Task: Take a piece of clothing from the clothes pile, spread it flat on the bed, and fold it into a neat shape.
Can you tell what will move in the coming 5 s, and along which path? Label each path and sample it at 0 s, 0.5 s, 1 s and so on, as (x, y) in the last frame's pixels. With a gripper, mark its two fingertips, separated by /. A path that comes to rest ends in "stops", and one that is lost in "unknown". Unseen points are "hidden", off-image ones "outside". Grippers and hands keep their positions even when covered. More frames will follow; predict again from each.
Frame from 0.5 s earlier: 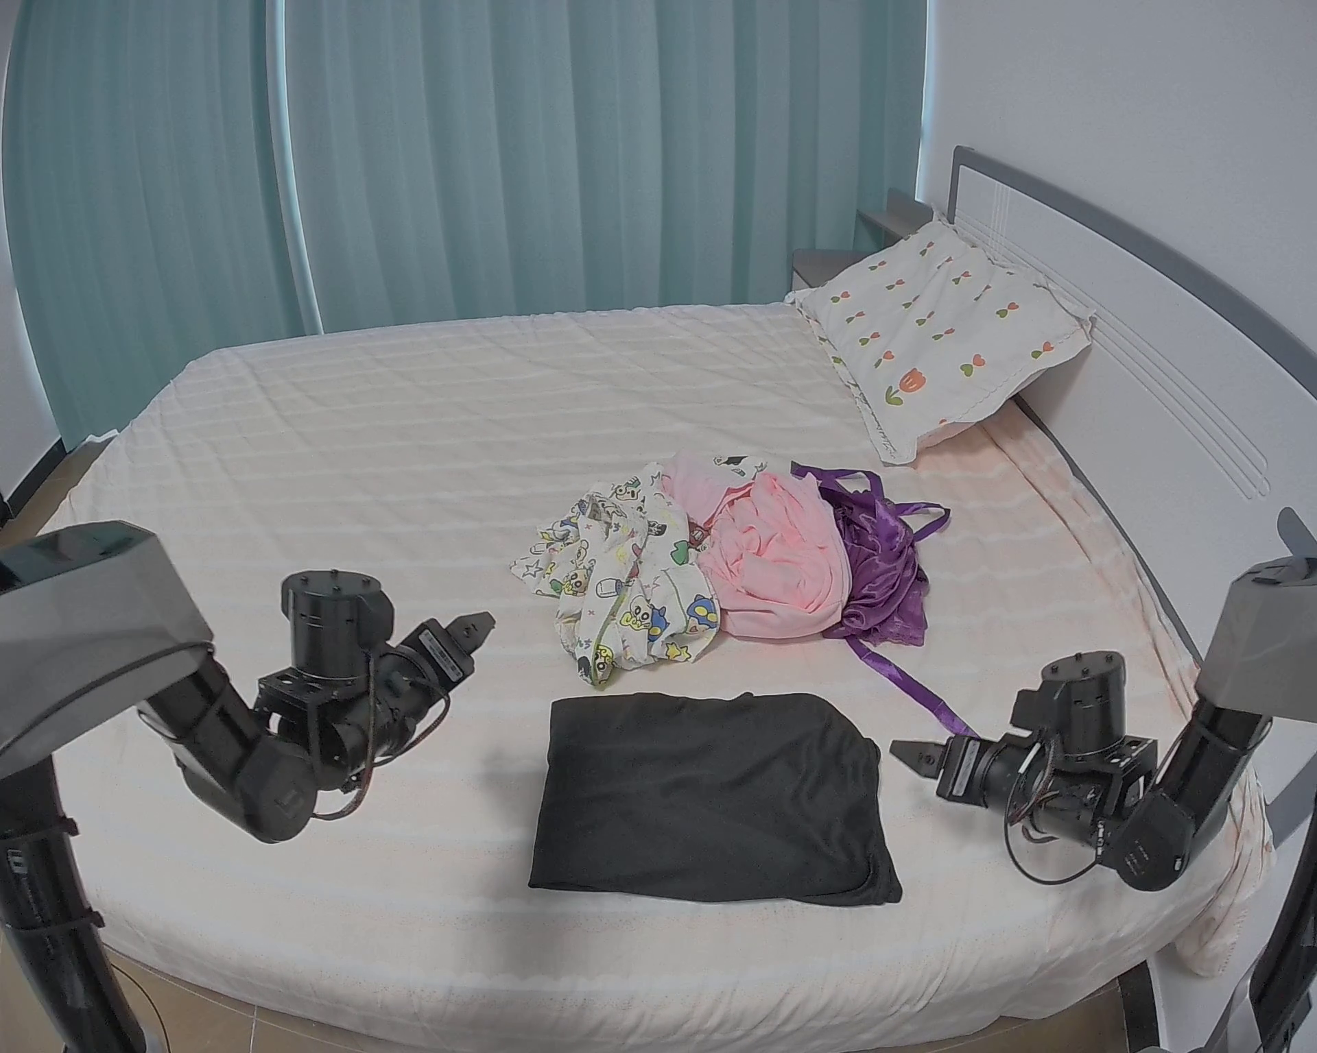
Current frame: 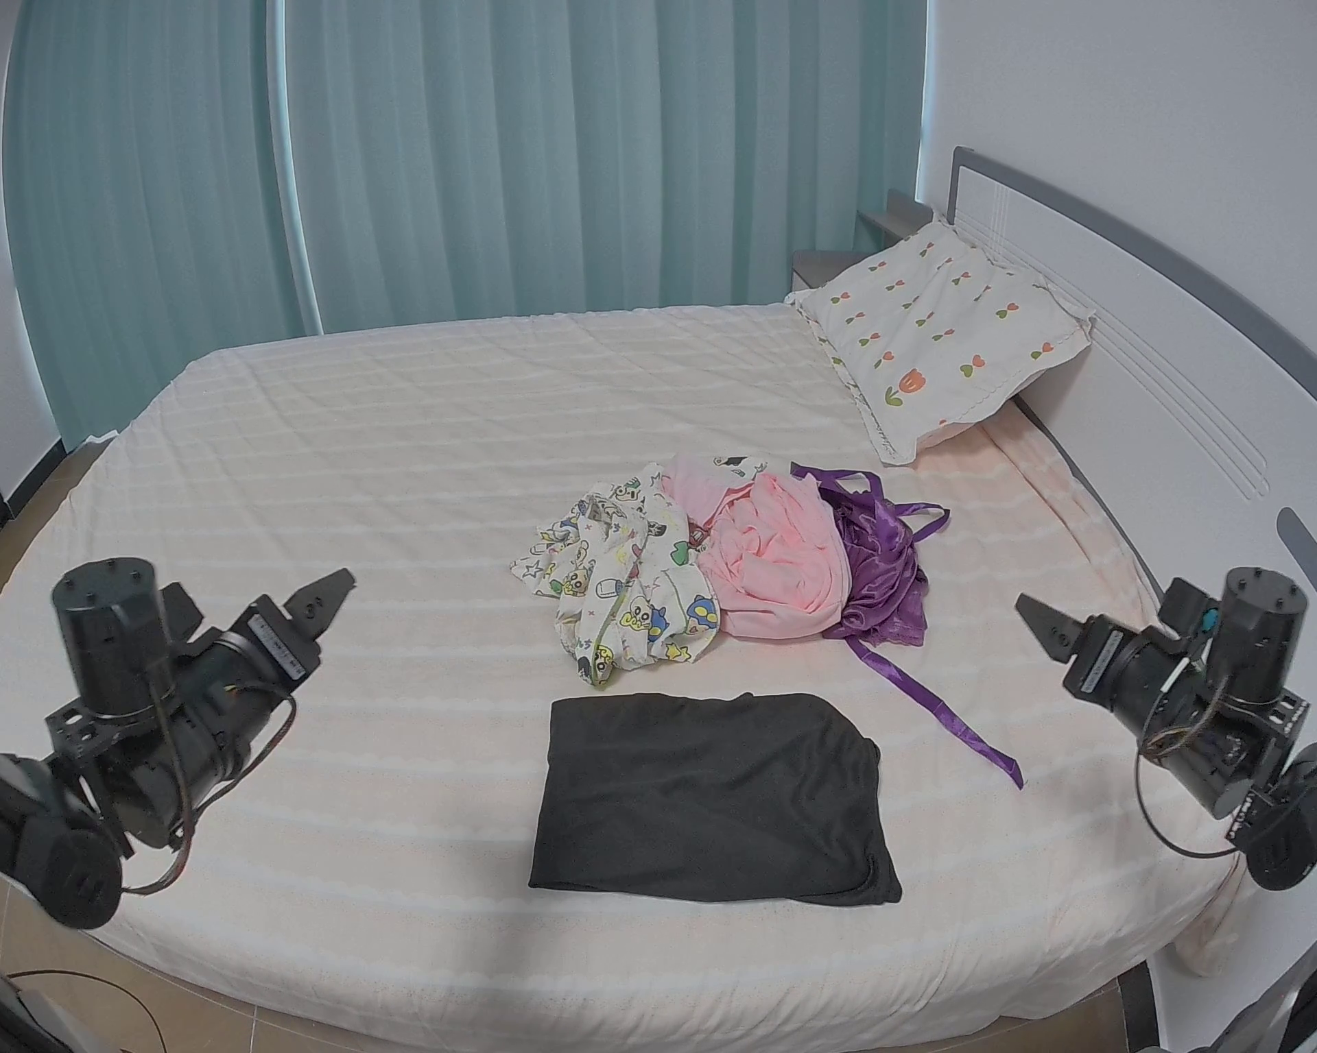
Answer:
robot's left gripper: (276, 652)/(348, 581) (112, 706)/(171, 646) (6, 781)/(58, 753) outside/(15, 796) outside outside/(18, 818) (22, 856)/(107, 887) (68, 868)/(160, 934) (80, 882)/(179, 949) stops
robot's right gripper: (1023, 600)/(1099, 632) (1180, 618)/(1241, 647) (1278, 714)/outside (1298, 787)/outside (1273, 848)/outside (1265, 858)/outside (1253, 871)/outside (1267, 856)/outside (1257, 867)/outside (1240, 884)/(1311, 834) (1237, 890)/(1313, 822)

